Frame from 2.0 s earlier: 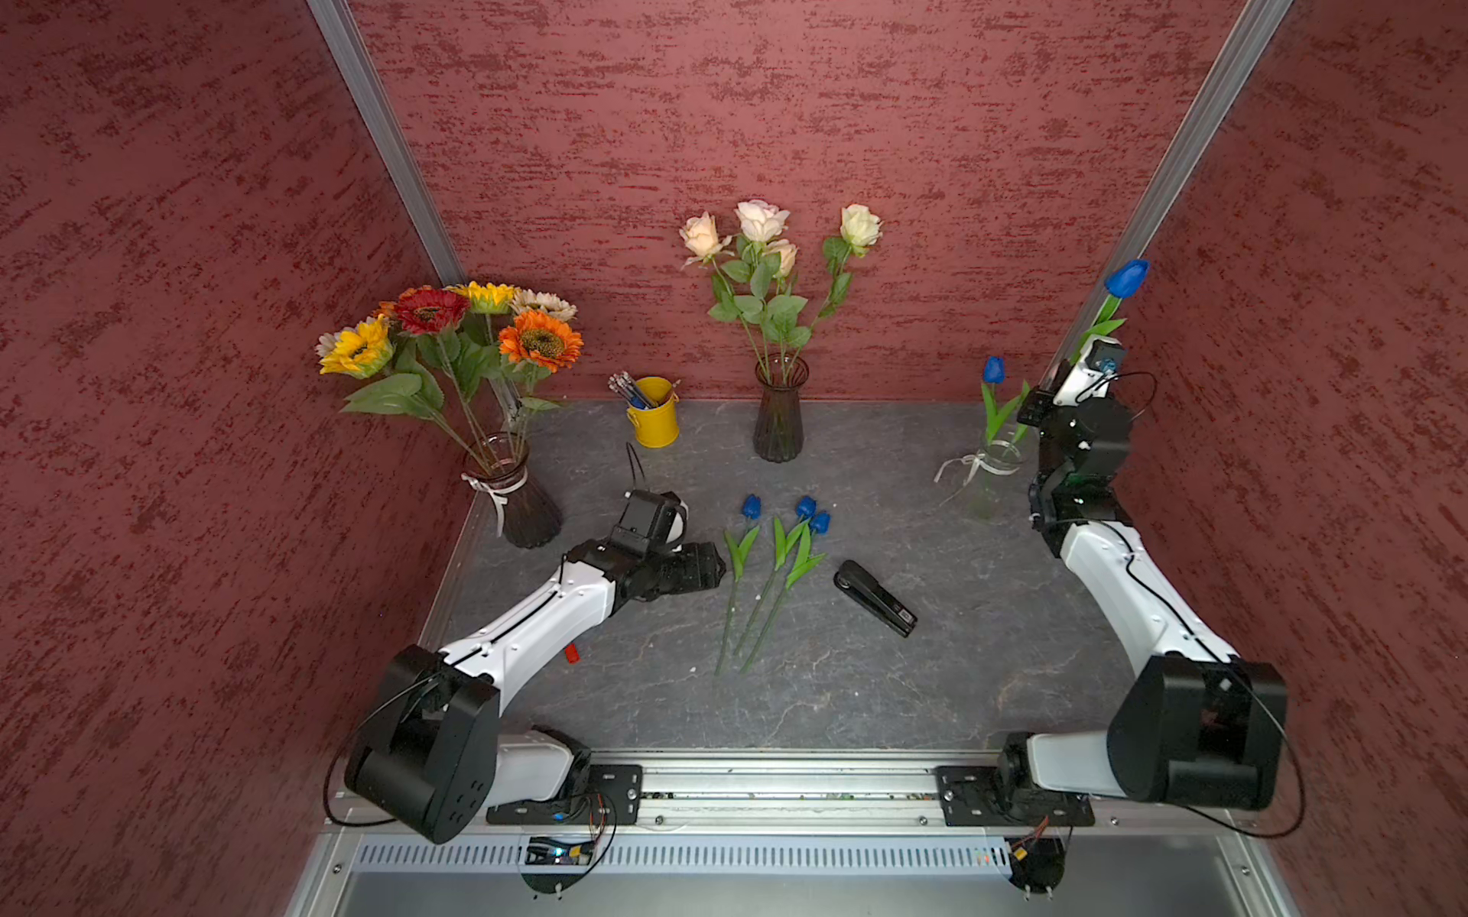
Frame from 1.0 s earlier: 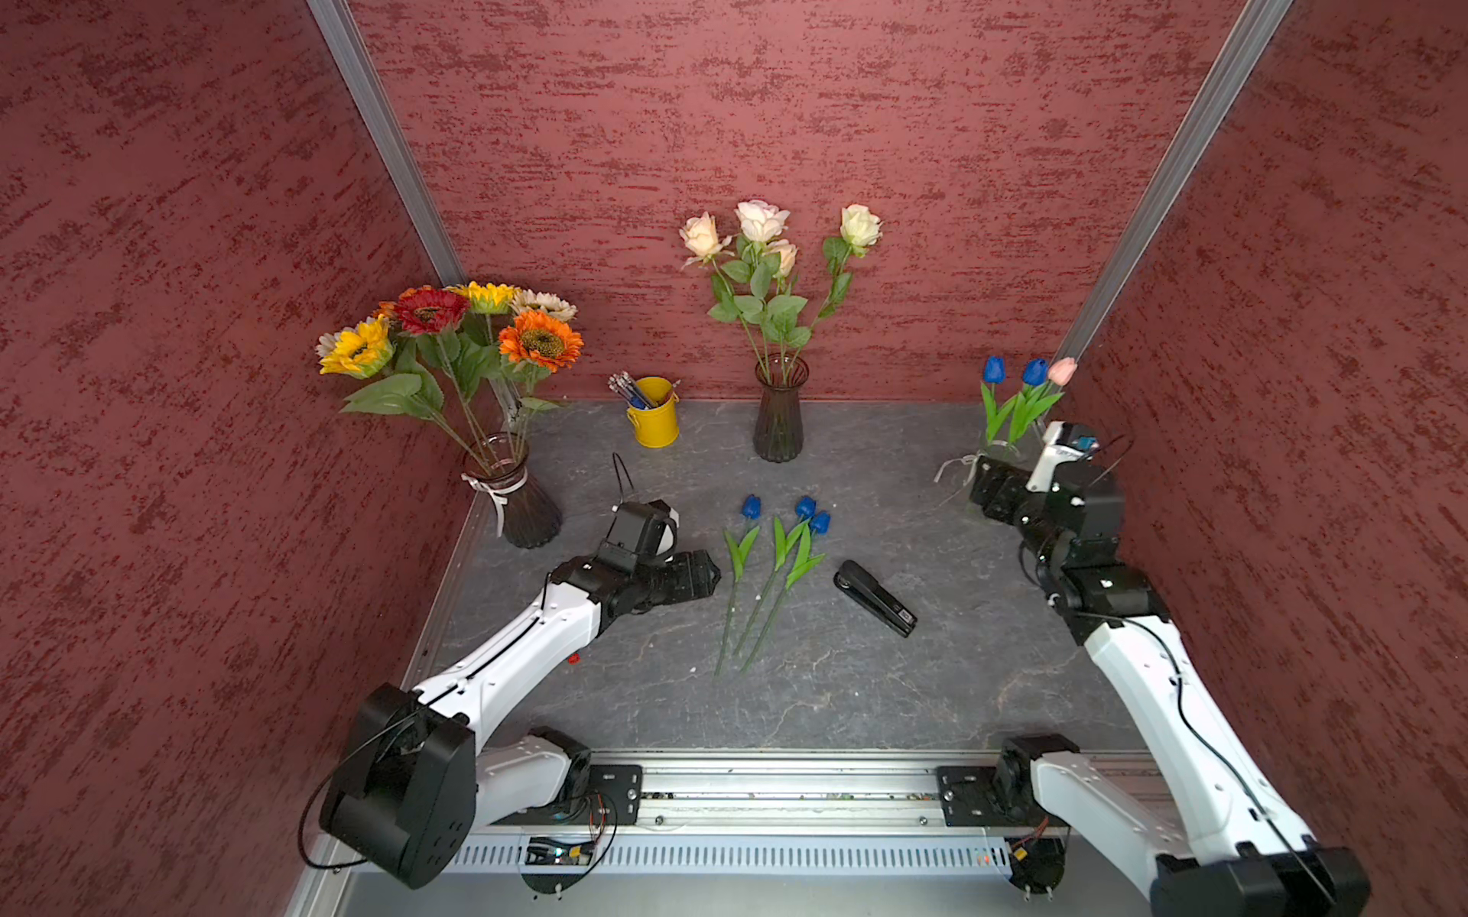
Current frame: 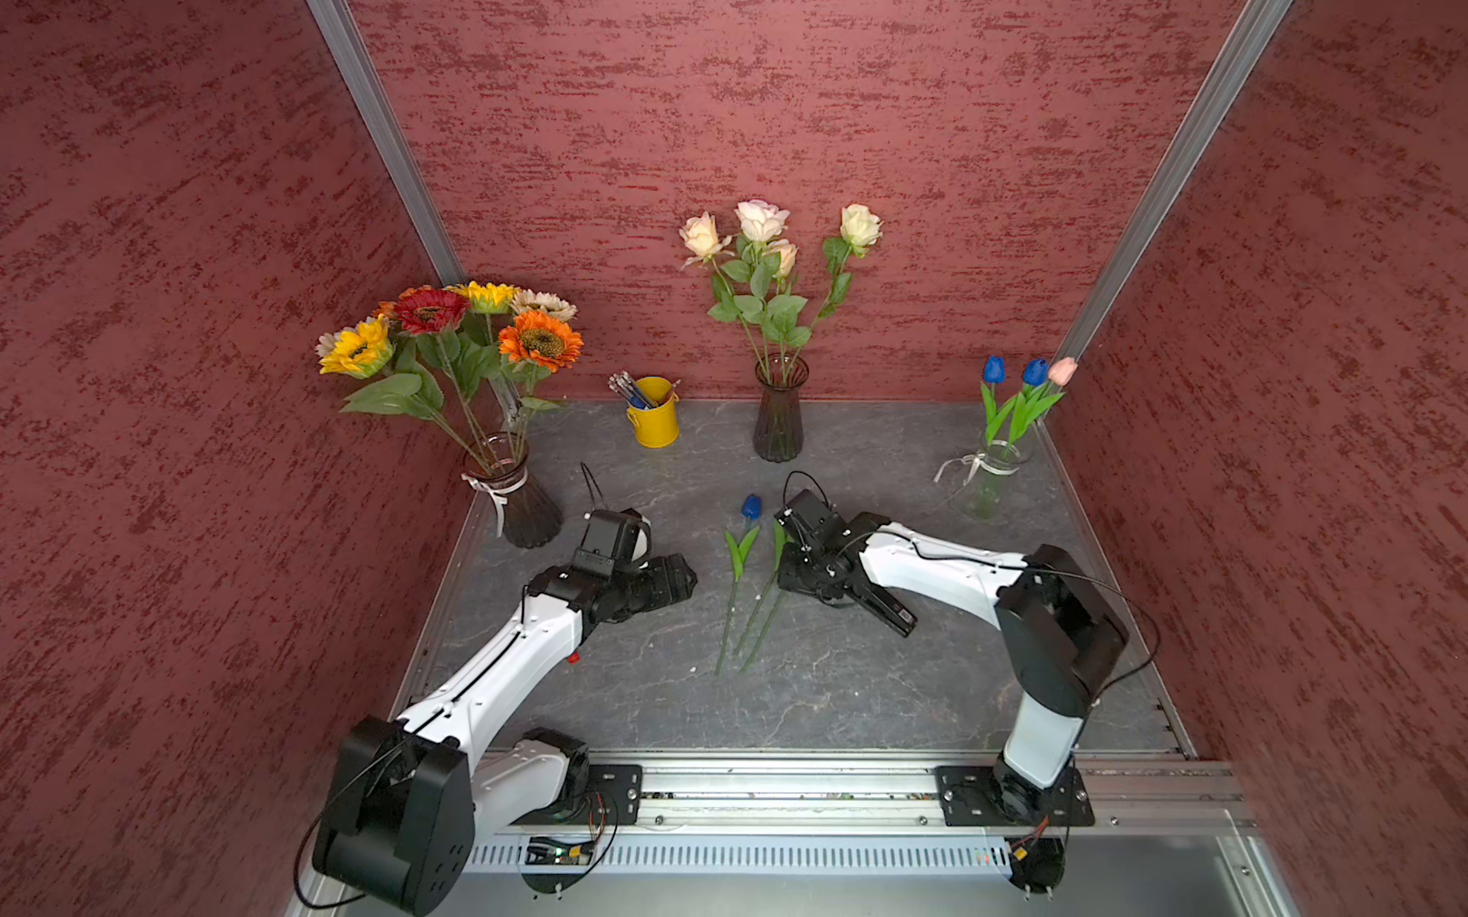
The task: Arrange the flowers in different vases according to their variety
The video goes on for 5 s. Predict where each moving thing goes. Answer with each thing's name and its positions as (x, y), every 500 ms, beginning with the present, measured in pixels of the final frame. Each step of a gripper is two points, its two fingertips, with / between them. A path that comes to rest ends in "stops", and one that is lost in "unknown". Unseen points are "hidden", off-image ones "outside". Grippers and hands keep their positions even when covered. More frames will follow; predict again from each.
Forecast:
blue tulip: (791, 578) (791, 578) (787, 576) (819, 524) (881, 431) (1048, 321) (1069, 342) (1034, 376) (1007, 403) stops
robot's right gripper: (783, 580)/(803, 585) (779, 587)/(797, 592) (775, 595)/(786, 597) (787, 597)/(788, 597) (870, 468)/(872, 468) (1036, 360)/(1037, 360) (1056, 373)/(1057, 373) (1003, 416)/(1045, 426) (860, 491)/(896, 496) (754, 557)/(782, 557) (743, 566)/(768, 563)

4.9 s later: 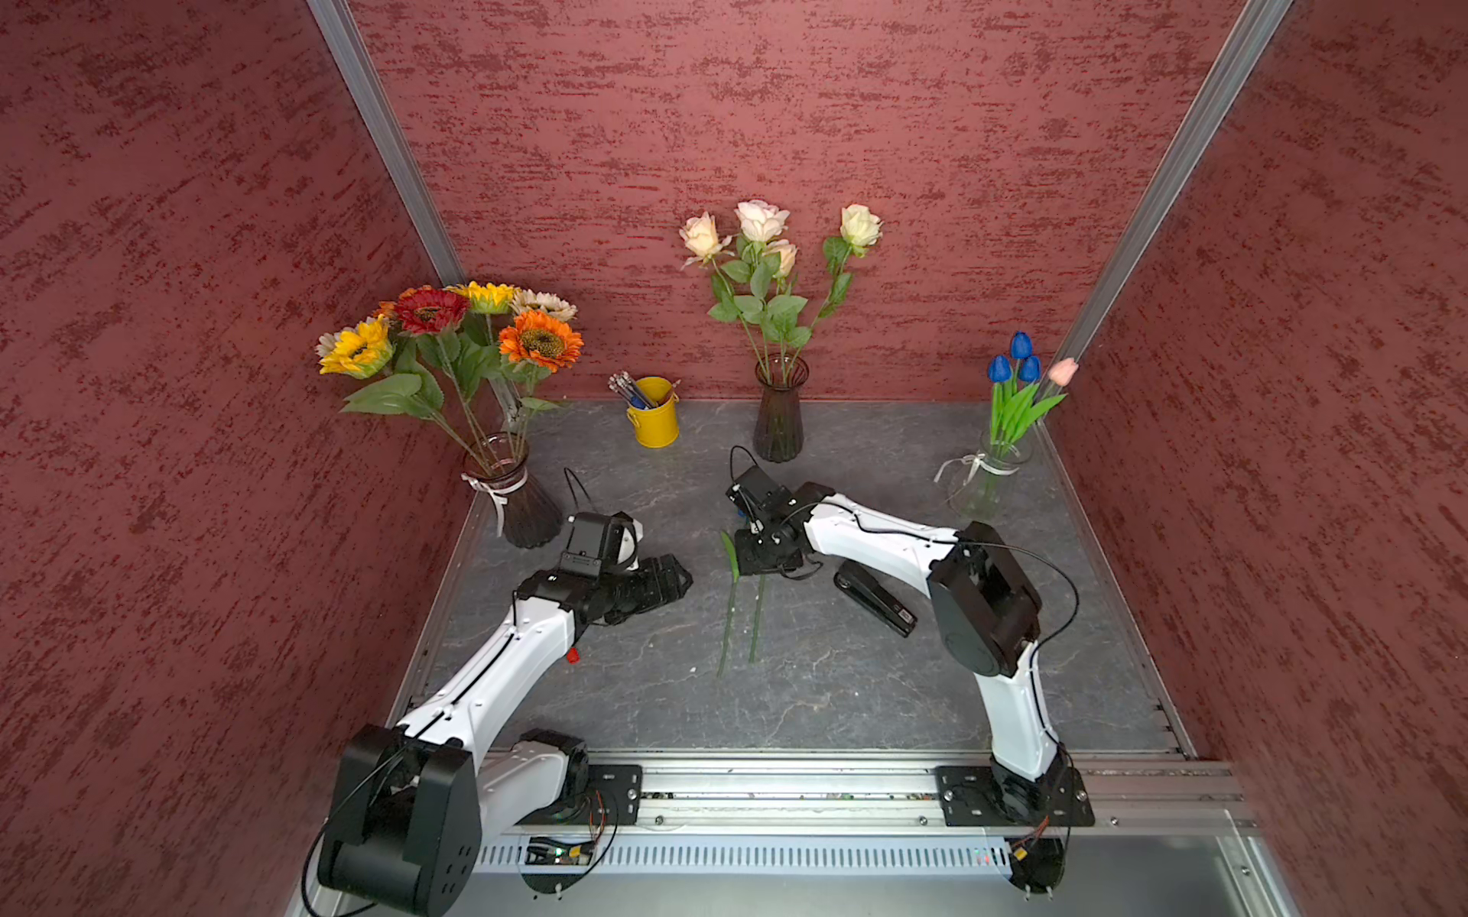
blue tulip: (766, 562) (766, 562) (764, 562) (778, 559) (967, 393) (1035, 329) (1044, 355) (1025, 429) stops
blue tulip: (736, 569) (736, 569) (736, 569) (713, 589) stops
robot's right gripper: (742, 565)/(767, 563) (754, 576)/(779, 573) (762, 580)/(774, 578) (783, 572)/(785, 572) (962, 425)/(963, 425) (1038, 344)/(1039, 344) (1045, 383)/(1046, 383) (1010, 428)/(1061, 441) (860, 477)/(904, 475) (722, 598)/(760, 582) (715, 630)/(746, 617)

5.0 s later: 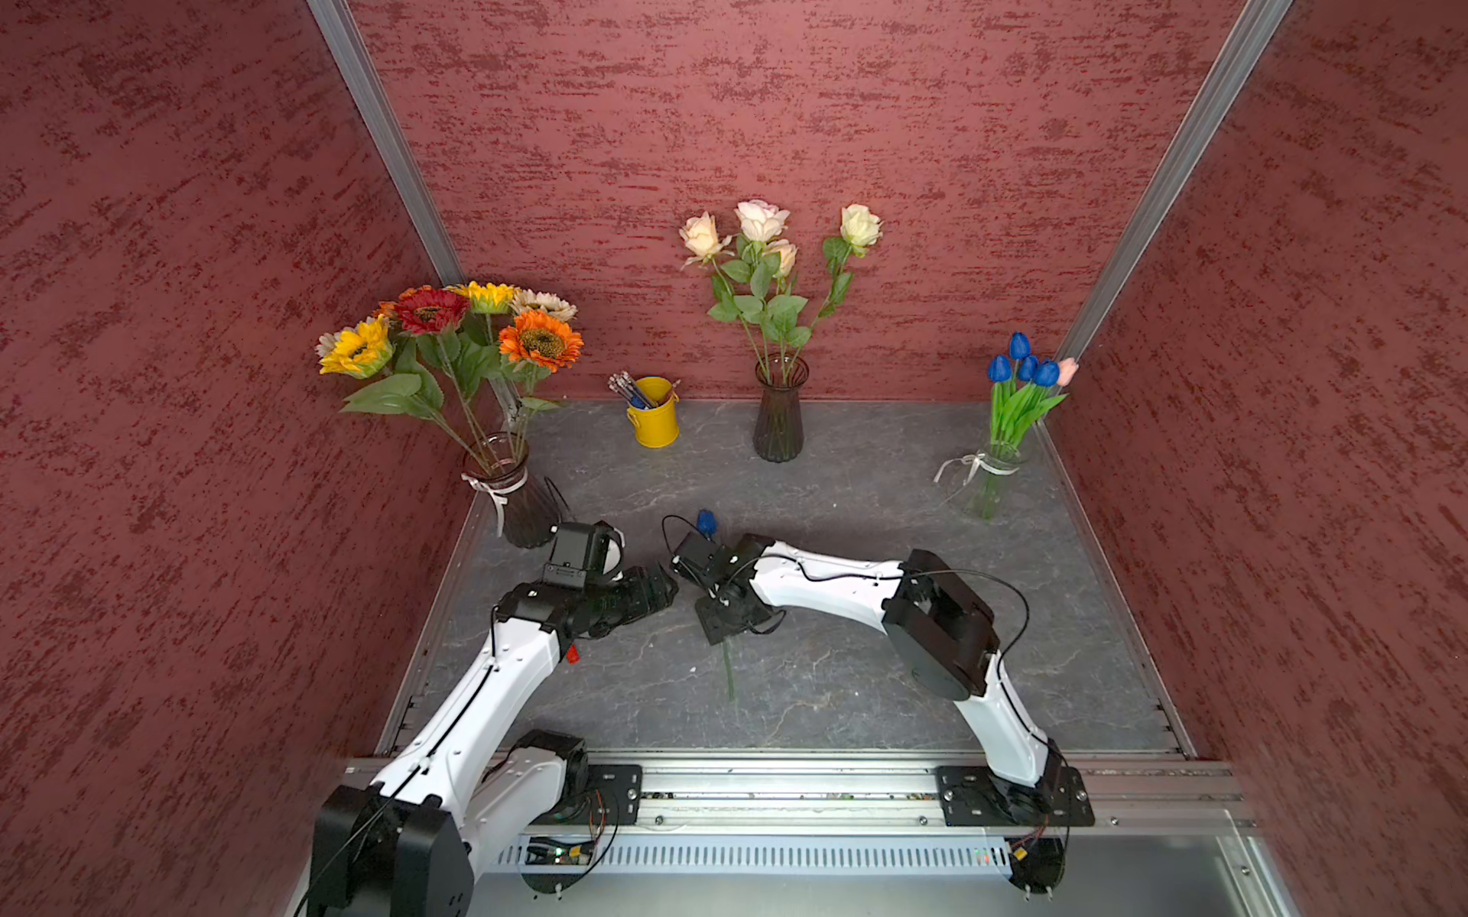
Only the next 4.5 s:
blue tulip: (713, 589) (716, 589) (724, 589) (849, 424) (986, 335) (1025, 327) (1019, 361) (1014, 387) stops
robot's left gripper: (631, 608)/(676, 588) (631, 610)/(675, 590) (631, 610)/(675, 590) (632, 609)/(677, 588) (635, 611)/(679, 589) (636, 608)/(681, 586) (637, 604)/(682, 582) (624, 546)/(673, 527) (593, 516)/(650, 520) (567, 528)/(622, 523)
robot's right gripper: (715, 630)/(746, 617) (719, 623)/(730, 618) (731, 617)/(732, 617) (858, 458)/(859, 458) (997, 370)/(998, 370) (1027, 370)/(1028, 370) (1020, 403)/(1072, 414) (986, 471)/(1051, 487) (950, 527)/(1010, 541) (954, 528)/(1015, 543)

